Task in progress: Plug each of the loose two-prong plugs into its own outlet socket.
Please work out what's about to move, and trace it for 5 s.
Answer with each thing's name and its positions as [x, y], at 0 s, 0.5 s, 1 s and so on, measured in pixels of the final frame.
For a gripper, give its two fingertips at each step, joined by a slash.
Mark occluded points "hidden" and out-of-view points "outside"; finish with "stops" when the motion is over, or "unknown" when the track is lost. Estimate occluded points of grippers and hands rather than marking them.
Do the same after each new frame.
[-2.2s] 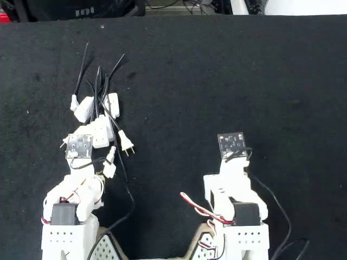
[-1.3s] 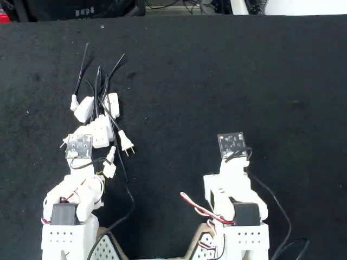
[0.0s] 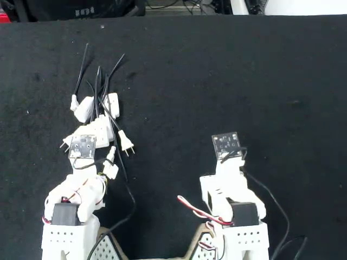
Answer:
white outlet socket with black cord: [107, 128] [107, 128] [107, 128] [107, 128] [107, 128] [107, 128] [129, 138] [151, 148] [156, 154] [159, 157] [159, 157]
left gripper: [89, 175]/[98, 175] [62, 160]/[78, 157] [3, 133]/[34, 121] [35, 131]/[60, 122] [67, 128]/[86, 123] [98, 126]/[112, 124] [119, 135]/[134, 137] [140, 145]/[157, 150] [134, 145]/[152, 147] [120, 142]/[136, 141] [98, 135]/[110, 131]
right gripper: [221, 174]/[230, 172] [222, 158]/[235, 154] [225, 125]/[242, 118] [217, 129]/[235, 123] [209, 133]/[228, 127] [201, 137]/[221, 132] [213, 135]/[235, 134] [226, 133]/[249, 136] [226, 133]/[249, 136] [203, 142]/[225, 140] [159, 159]/[180, 149]

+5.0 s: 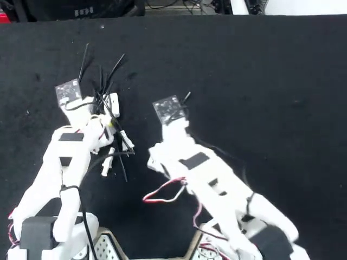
white outlet socket with black cord: [159, 157] hidden [177, 155] [187, 170] [193, 168] [198, 162] [199, 161] hidden hidden hidden [199, 161]
white two-prong plug with black cord: [108, 161] [108, 161] [108, 161] [108, 161] [108, 161] [108, 161] [108, 161] [108, 161] [108, 161] [105, 156] [101, 148]
left gripper: [98, 135]/[110, 131] [96, 135]/[108, 130] [96, 135]/[107, 129] [96, 135]/[107, 129] [96, 135]/[107, 129] [96, 135]/[107, 129] [93, 137]/[106, 132] [100, 150]/[117, 153] [104, 156]/[119, 160] [103, 152]/[115, 156] [99, 144]/[110, 147]
right gripper: [159, 159]/[180, 149] [154, 162]/[171, 154] [167, 160]/[183, 151] [183, 177]/[187, 162] [190, 176]/[194, 160] [196, 171]/[201, 154] [190, 165]/[202, 150] [187, 164]/[201, 151] [187, 164]/[201, 151] [195, 159]/[210, 148] [209, 150]/[226, 144]

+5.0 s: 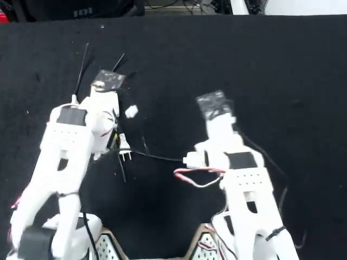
white two-prong plug with black cord: [101, 148] hidden [151, 170] [151, 170] hidden hidden hidden hidden [148, 167] [148, 164] [147, 153]
left gripper: [99, 144]/[110, 147] [132, 165]/[145, 173] [103, 152]/[118, 156] [69, 149]/[83, 144] [45, 158]/[55, 150] [31, 165]/[39, 155] [31, 165]/[39, 155] [32, 165]/[39, 155] [34, 165]/[41, 155] [42, 160]/[53, 150] [57, 147]/[76, 138]
right gripper: [209, 150]/[226, 144] [218, 145]/[236, 141] [185, 161]/[202, 152] [161, 178]/[170, 162] [154, 179]/[155, 163] [152, 177]/[148, 162] [153, 175]/[150, 163] [152, 173]/[151, 164] [149, 172]/[152, 164] [148, 168]/[152, 160] [146, 158]/[151, 150]

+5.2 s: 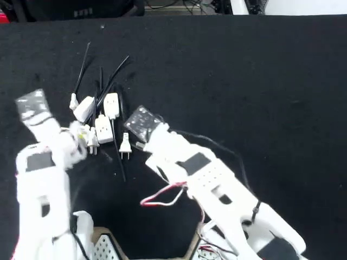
white two-prong plug with black cord: [146, 149] [144, 152] [143, 156] [141, 159] [140, 161] [141, 159] [175, 149] [203, 148] hidden hidden hidden
left gripper: [63, 142]/[85, 133] [79, 142]/[100, 136] [95, 142]/[116, 138] [108, 143]/[128, 141] [108, 143]/[128, 142] [107, 143]/[128, 143] [83, 138]/[102, 136] stops
right gripper: [145, 153]/[151, 146] [141, 156]/[147, 148] [137, 159]/[144, 151] [134, 162]/[141, 153] [132, 163]/[138, 154] [132, 160]/[141, 151] [168, 151]/[178, 144] [200, 150]/[210, 146] [206, 147]/[216, 145] [212, 144]/[222, 144] [212, 146]/[222, 145]

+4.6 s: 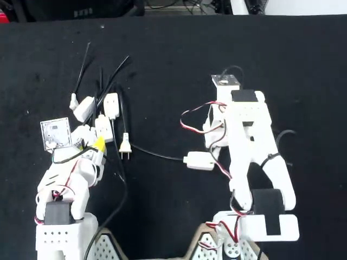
left gripper: [82, 138]/[101, 136] [82, 138]/[101, 136] [82, 138]/[101, 136] [81, 138]/[101, 136] [81, 138]/[101, 136] [81, 138]/[101, 136] [81, 138]/[101, 136] [81, 138]/[101, 136] [81, 138]/[101, 136] [74, 140]/[93, 136] [71, 140]/[90, 135]
right gripper: [212, 144]/[222, 144] [212, 146]/[222, 145] [206, 151]/[217, 149] [203, 150]/[213, 148] [201, 144]/[211, 139] [208, 166]/[213, 157] [213, 158]/[218, 149] [212, 159]/[216, 150] [203, 164]/[205, 154] [200, 168]/[200, 151] [204, 162]/[207, 145]

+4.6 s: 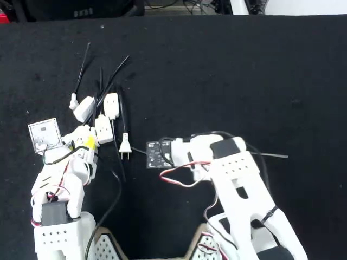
white outlet socket with black cord: hidden hidden [213, 145] [280, 105] [287, 108] [290, 110] stops
left gripper: [72, 140]/[91, 136] [71, 140]/[90, 135] [70, 139]/[89, 134] [70, 139]/[89, 134] [70, 139]/[89, 134] [70, 139]/[89, 134] [70, 139]/[89, 134] [79, 142]/[98, 138] [72, 139]/[88, 139] [64, 137]/[77, 140] [83, 140]/[96, 146]
right gripper: [200, 168]/[199, 150] [205, 161]/[208, 144] [210, 153]/[218, 138] [273, 109]/[290, 103] [280, 111]/[297, 106] [280, 111]/[303, 105] [287, 77]/[310, 78] [209, 123]/[230, 114] [197, 137]/[217, 128] [185, 150]/[204, 142] [183, 153]/[202, 145]

